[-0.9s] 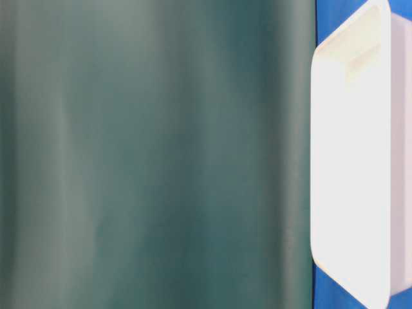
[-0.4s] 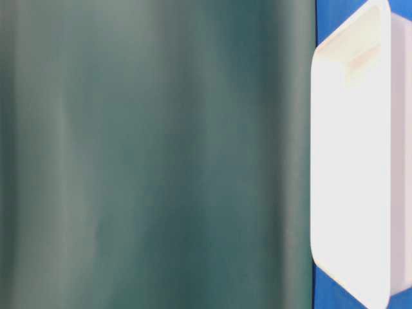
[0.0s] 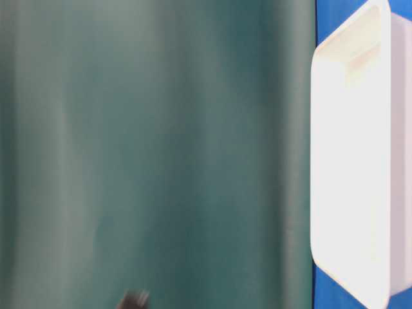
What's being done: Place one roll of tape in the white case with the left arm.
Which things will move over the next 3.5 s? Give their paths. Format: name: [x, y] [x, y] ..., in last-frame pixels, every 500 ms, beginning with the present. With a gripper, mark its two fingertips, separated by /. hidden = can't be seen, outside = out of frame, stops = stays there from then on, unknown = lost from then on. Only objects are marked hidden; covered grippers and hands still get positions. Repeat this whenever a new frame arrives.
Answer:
red tape roll: hidden hidden hidden hidden hidden hidden [338, 158] [355, 159]
black robot gripper: outside outside outside outside outside outside [337, 159]/[328, 156] [297, 170]/[290, 166]

